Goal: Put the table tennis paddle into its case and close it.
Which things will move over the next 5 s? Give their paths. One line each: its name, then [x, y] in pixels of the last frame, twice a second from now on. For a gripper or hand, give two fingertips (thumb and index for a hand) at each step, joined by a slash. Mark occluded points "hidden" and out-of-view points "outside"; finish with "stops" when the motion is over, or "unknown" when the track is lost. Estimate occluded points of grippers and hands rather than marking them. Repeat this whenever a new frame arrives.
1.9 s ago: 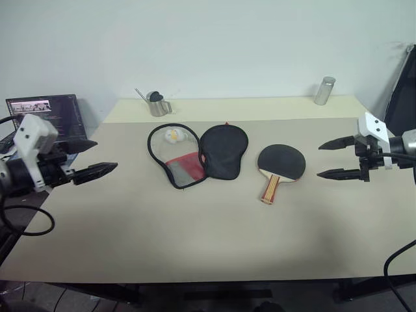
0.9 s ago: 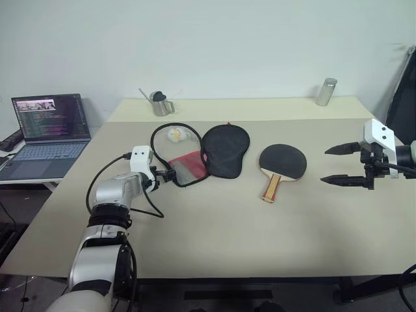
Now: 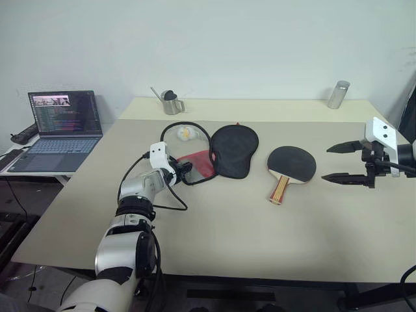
table tennis paddle: [290, 171] [289, 171] [287, 170] [285, 170] [284, 169] [281, 169] [279, 168] [275, 168] [271, 168] [266, 167] [253, 138]
black and red paddle case: [210, 152] [220, 152] [219, 154] [219, 157] [214, 160] [211, 160] [208, 160] [204, 161] [201, 162] [194, 164] [191, 164]
white plush zipper charm: [187, 133] [195, 132] [193, 133] [193, 135] [192, 136] [189, 135] [186, 136] [182, 137] [179, 138] [172, 140] [168, 139]
left gripper: [191, 164]/[192, 168] [200, 166]/[201, 175] [192, 167]/[191, 178] [195, 172]/[194, 184] [191, 174]/[191, 179] [160, 165]/[174, 173] [161, 164]/[176, 177] [163, 167]/[178, 181] stops
right gripper: [326, 151]/[321, 177] [328, 148]/[322, 174] [333, 150]/[326, 176] [337, 151]/[329, 178] [336, 149]/[327, 176] [299, 154]/[293, 161] [279, 160]/[271, 171] [274, 162]/[263, 175] [268, 168]/[254, 174] [263, 169]/[255, 171] [252, 139]/[244, 141]

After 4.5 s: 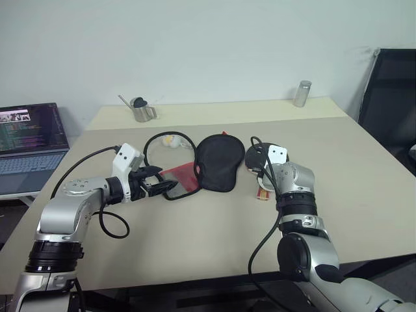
table tennis paddle: [266, 167] [253, 138] [234, 130] [215, 135] [209, 140] [210, 144] [213, 151] [213, 154] [214, 157] [215, 157] [224, 156]
left gripper: [163, 169]/[178, 183] [163, 168]/[178, 182] [159, 167]/[174, 181] [156, 170]/[173, 183] [155, 172]/[172, 185] [154, 173]/[171, 186] [154, 173]/[171, 186] [156, 172]/[174, 184] [159, 164]/[177, 176] [120, 155]/[142, 164] [124, 164]/[137, 168]
right gripper: [263, 169]/[255, 171] [252, 139]/[244, 141] [233, 131]/[225, 133] [217, 138]/[210, 139] [211, 143]/[204, 144] [212, 149]/[204, 150] [215, 156]/[207, 157] [215, 156]/[206, 158] [215, 152]/[198, 158] [259, 149]/[246, 161] [261, 141]/[254, 164]

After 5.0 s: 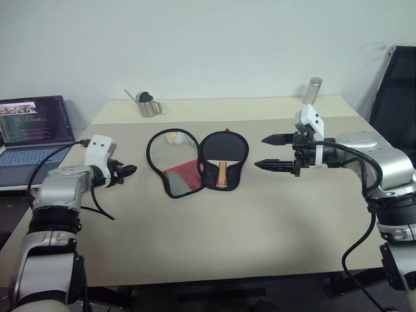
table tennis paddle: [224, 156] [227, 156] [229, 156] [229, 156] [231, 156] [229, 156] [226, 156] [224, 157] [218, 158] stops
black and red paddle case: [198, 162] [201, 161] [208, 158] [218, 151] [227, 157] [228, 159] [226, 159] [223, 160] [217, 161] [214, 161] [214, 161]
white plush zipper charm: [176, 137] [180, 136] [185, 135] [185, 135] [186, 135] [186, 135] [183, 136] [181, 137] [175, 140] stops
left gripper: [124, 164]/[137, 168] [145, 167]/[154, 179] [174, 160]/[180, 174] [188, 132]/[196, 154] [214, 125]/[224, 146] [214, 120]/[223, 142] [176, 140]/[194, 154] [171, 163]/[187, 181] stops
right gripper: [261, 141]/[254, 164] [261, 141]/[253, 165] [259, 145]/[252, 169] [261, 144]/[252, 168] [277, 139]/[266, 162] [279, 140]/[272, 159] [251, 159]/[270, 176] [235, 168]/[244, 182] [220, 169]/[229, 183] [213, 171]/[222, 183] [217, 176]/[221, 181]

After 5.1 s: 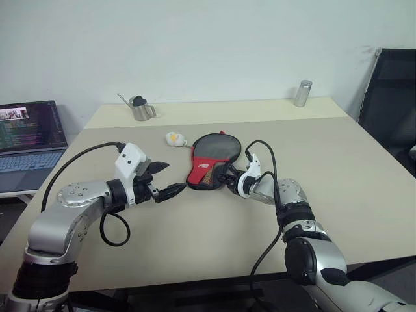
table tennis paddle: [215, 157] [223, 165] [229, 189] [235, 211] [235, 212] [236, 213] [234, 213] stops
black and red paddle case: [214, 161] [223, 168] [229, 193] [235, 216] [235, 217] [236, 218] [234, 218] stops
white plush zipper charm: [175, 139] [180, 140] [194, 154] [205, 168] [207, 167] [208, 167] [207, 167] [206, 167] [205, 167] [202, 165] [199, 162]
left gripper: [169, 165]/[187, 185] [174, 165]/[191, 185] [181, 165]/[197, 185] [187, 164]/[201, 185] [187, 158]/[203, 175] [188, 152]/[205, 166] [196, 147]/[214, 159] [200, 156]/[212, 169] [204, 164]/[210, 179] [204, 168]/[207, 183] [201, 166]/[205, 176]
right gripper: [218, 177]/[221, 181] [231, 185]/[234, 187] [241, 214]/[244, 216] [251, 241]/[254, 244] [245, 220]/[242, 228] [240, 198]/[230, 211] [232, 181]/[216, 197] [232, 183]/[216, 199] [232, 185]/[216, 201] [230, 186]/[215, 202] [222, 185]/[208, 200]

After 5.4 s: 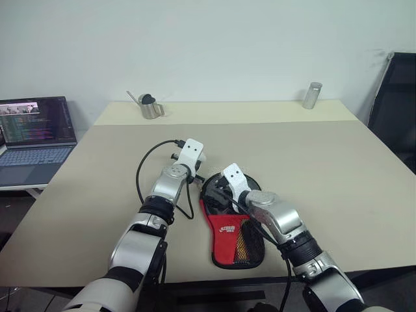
white plush zipper charm: [198, 160] hidden [237, 143] [239, 146] [237, 156] [234, 164] [231, 164] [231, 164] [233, 163] stops
left gripper: [199, 164]/[203, 170] [206, 154]/[211, 159] [223, 147]/[228, 152] [236, 147]/[240, 155] [239, 151]/[241, 166] [243, 154]/[242, 175] [239, 134]/[242, 161] [223, 111]/[227, 141] [205, 112]/[215, 139] [211, 145]/[220, 166] [222, 177]/[233, 195]
right gripper: [215, 185]/[203, 198] [214, 190]/[202, 203] [216, 192]/[204, 207] [217, 193]/[205, 208] [217, 194]/[205, 208] [216, 196]/[203, 209] [213, 196]/[201, 209] [211, 196]/[199, 209] [221, 192]/[209, 205] [246, 170]/[232, 190] [250, 141]/[237, 156]
human hand: outside outside [48, 149]/[46, 113] [44, 167]/[57, 133] [20, 180]/[54, 146] [0, 189]/[35, 152] outside outside outside outside outside

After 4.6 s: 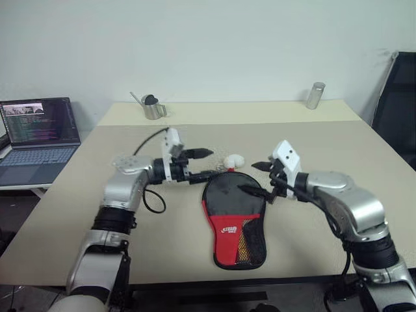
table tennis paddle: [235, 214] [233, 214] [233, 214] [232, 214] [232, 214] [233, 214] [237, 214] [242, 214] [244, 214] [246, 214] [249, 215]
black and red paddle case: [235, 219] [233, 220] [233, 219] [232, 219] [232, 219] [233, 219] [237, 219] [241, 219] [243, 219] [245, 220] [247, 220]
white plush zipper charm: [234, 161] [232, 161] [230, 161] [229, 162] [228, 162] [237, 157] [259, 156] [271, 162] [282, 171] [298, 179] [302, 200]
left gripper: [214, 152]/[222, 173] [224, 183]/[236, 200] [222, 186]/[235, 203] [219, 188]/[234, 205] [218, 189]/[233, 206] [219, 190]/[236, 206] [223, 189]/[240, 206] [227, 189]/[244, 207] stops
right gripper: [251, 165]/[237, 187] [250, 135]/[237, 149] [239, 144]/[230, 156] [229, 154]/[223, 164] [225, 159]/[223, 166] [237, 154]/[235, 161] [263, 153]/[262, 159] [275, 158]/[274, 164] [289, 168]/[288, 174] [307, 177]/[306, 183] [313, 198]/[312, 203]
human hand: outside outside outside [13, 153]/[36, 155] [12, 155]/[35, 155] [6, 155]/[27, 156] [11, 164]/[33, 169] [18, 176]/[40, 183] [21, 196]/[44, 204] [16, 221]/[38, 229] [16, 239]/[38, 248]

